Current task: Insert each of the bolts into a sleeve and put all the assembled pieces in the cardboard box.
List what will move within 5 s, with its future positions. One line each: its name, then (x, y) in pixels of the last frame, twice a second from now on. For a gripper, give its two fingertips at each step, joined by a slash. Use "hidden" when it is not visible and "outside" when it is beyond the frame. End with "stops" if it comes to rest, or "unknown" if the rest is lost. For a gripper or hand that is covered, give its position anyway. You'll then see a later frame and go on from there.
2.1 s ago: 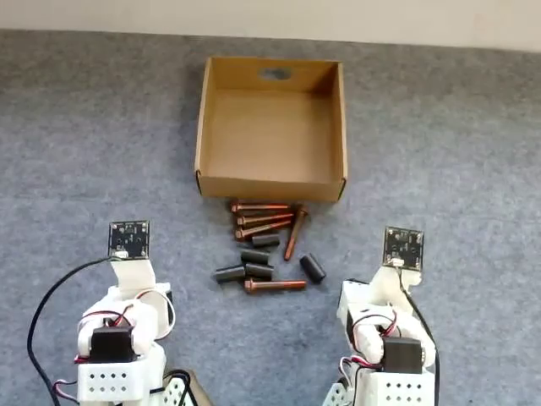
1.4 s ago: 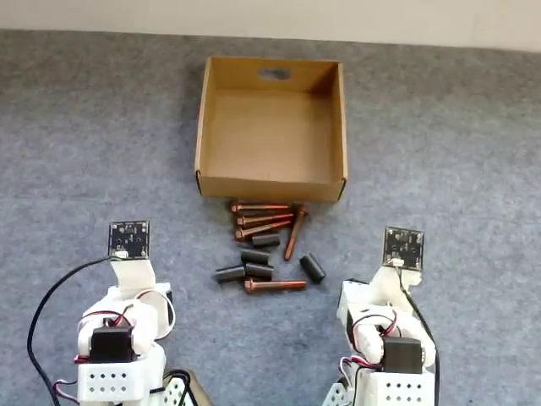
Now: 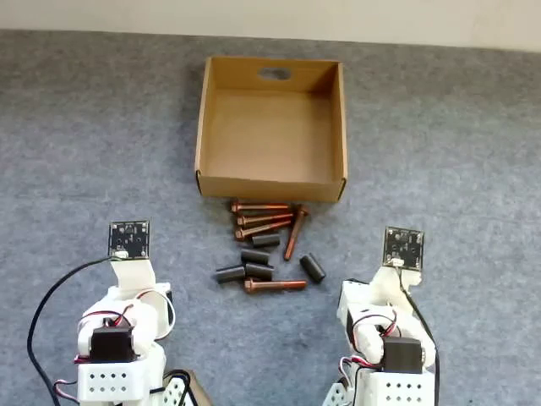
right gripper: (358, 284)/(365, 286) (358, 284)/(365, 286) (358, 284)/(365, 286) (358, 284)/(365, 286) (352, 266)/(358, 267) (362, 228)/(368, 228) (380, 215)/(386, 215) (376, 212)/(386, 210) (322, 248)/(338, 241) (305, 270)/(323, 260) (325, 268)/(340, 261)

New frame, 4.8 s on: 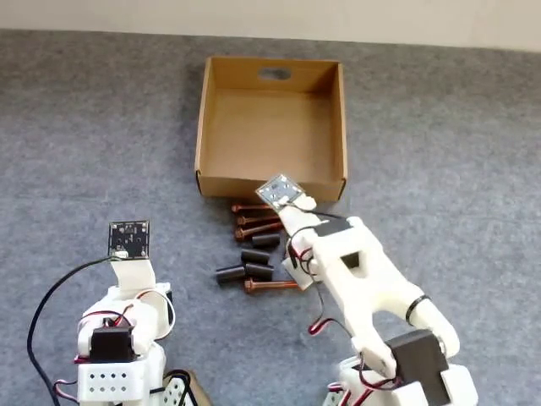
left gripper: (142, 296)/(149, 296) (142, 296)/(149, 296) (142, 296)/(149, 296) (142, 296)/(149, 296) (142, 296)/(149, 296) (142, 296)/(149, 296) (136, 288)/(143, 287) (120, 266)/(128, 265) (104, 245)/(114, 243) (82, 223)/(96, 219) (51, 198)/(73, 193)
right gripper: (307, 274)/(321, 266) (353, 259)/(369, 255) (354, 271)/(369, 265) (355, 282)/(370, 275) (356, 288)/(370, 280) (359, 267)/(374, 264) (354, 253)/(371, 251) (340, 247)/(357, 245) (325, 241)/(344, 240) (316, 238)/(336, 236) (316, 238)/(336, 236)

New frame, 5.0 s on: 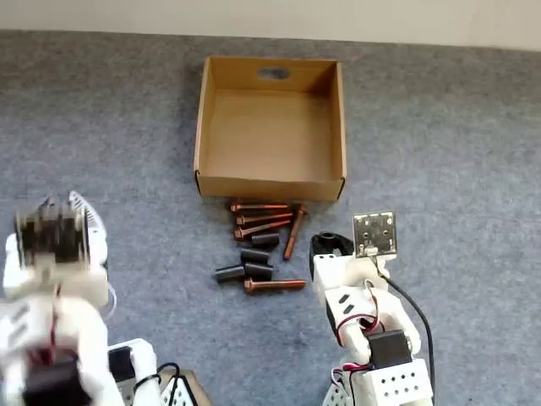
black sleeve: (326, 243) (372, 237) (366, 238) (360, 239) stops
copper bolt: (276, 285) (276, 285) (276, 285) (276, 285) (272, 287) (265, 293) (257, 299) (248, 297) (239, 294) (232, 291) (233, 290)
left gripper: (51, 198)/(73, 193) (172, 252)/(194, 259) (193, 264)/(216, 269) (215, 276)/(239, 280) (228, 284)/(251, 286) (229, 285)/(246, 288) (229, 286)/(241, 289) (223, 285)/(236, 289) (215, 284)/(231, 289) (209, 285)/(227, 288) (208, 286)/(227, 283)
right gripper: (316, 238)/(336, 236) (365, 229)/(382, 233) (358, 231)/(376, 234) (351, 232)/(370, 234) (347, 233)/(366, 234) stops

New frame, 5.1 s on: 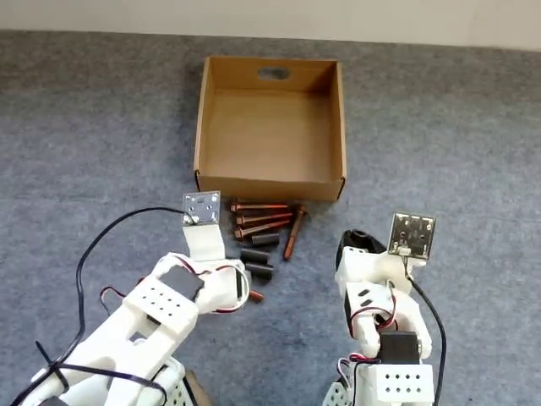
black sleeve: (357, 239) (357, 239) (357, 239) (357, 240) (357, 240) (357, 240) (357, 240) (357, 240) (353, 234) (335, 202) (317, 170)
copper bolt: (233, 290) (226, 288) (206, 291) (183, 287) (183, 279) (183, 272) (185, 272) (189, 263) (184, 216) (190, 165) (196, 113)
left gripper: (208, 286)/(227, 282) (200, 278)/(215, 275) (191, 273)/(203, 274) (179, 267)/(190, 269) (182, 259)/(193, 262) (185, 253)/(196, 257) (188, 253)/(199, 257) (191, 242)/(202, 247) (184, 196)/(195, 200) (185, 145)/(200, 148) (186, 95)/(205, 96)
right gripper: (347, 233)/(366, 234) (347, 233)/(366, 234) (347, 233)/(366, 234) (346, 233)/(366, 234) (346, 233)/(365, 235) (346, 233)/(365, 235) (346, 233)/(365, 235) (346, 233)/(365, 235) (342, 227)/(362, 228) (323, 194)/(345, 192) (304, 162)/(329, 157)

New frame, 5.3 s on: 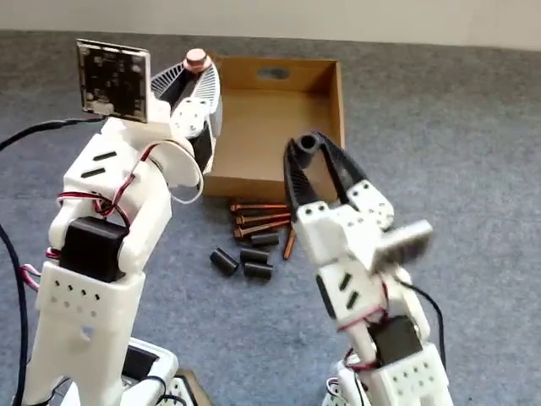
black sleeve: (306, 151) (296, 150) (288, 146) (288, 133) hidden hidden hidden hidden hidden hidden hidden
copper bolt: (200, 82) (237, 89) (266, 93) (263, 88) (272, 97) (271, 96) (270, 95) (270, 95) (278, 96) (280, 98) (288, 107)
left gripper: (187, 64)/(208, 64) (226, 71)/(248, 72) (255, 75)/(279, 77) (251, 72)/(277, 73) (262, 83)/(289, 85) (260, 82)/(287, 85) (259, 81)/(286, 84) (259, 80)/(286, 84) (267, 78)/(292, 83) (269, 80)/(295, 83) (279, 88)/(306, 92)
right gripper: (292, 142)/(319, 135) (284, 144)/(309, 137) (276, 141)/(301, 134) (276, 128)/(301, 120) (273, 130)/(298, 123) (271, 131)/(295, 124) (268, 133)/(292, 125) (267, 134)/(290, 126) (270, 132)/(294, 125) (276, 127)/(300, 120) (283, 124)/(308, 117)

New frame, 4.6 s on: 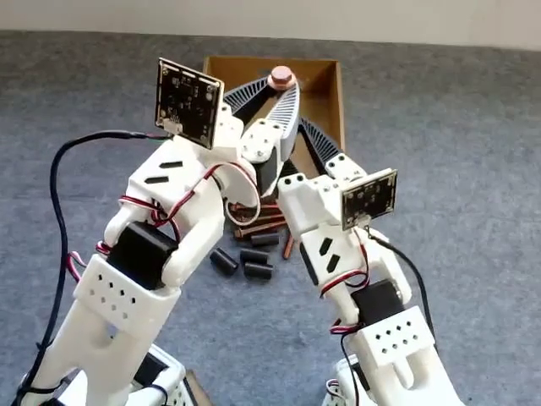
black sleeve: hidden hidden hidden (299, 125) (299, 130) (301, 133) (305, 135) (325, 132) hidden hidden (309, 138)
copper bolt: (280, 99) (290, 109) (297, 115) (300, 116) (299, 127) (300, 135) (304, 138) (323, 139) (320, 123) (316, 124) (311, 142)
left gripper: (270, 80)/(295, 84) (281, 90)/(308, 94) (289, 96)/(320, 102) (278, 93)/(313, 102) (218, 78)/(238, 81) (176, 98)/(187, 98) (163, 172)/(172, 172) (155, 216)/(163, 216) stops
right gripper: (277, 126)/(302, 119) (285, 123)/(310, 117) (289, 122)/(315, 115) (290, 121)/(315, 114) (288, 122)/(315, 115) (288, 123)/(317, 118) (292, 127)/(320, 122) (311, 126)/(339, 124) (311, 119)/(333, 117) (308, 121)/(326, 119) (303, 133)/(320, 132)

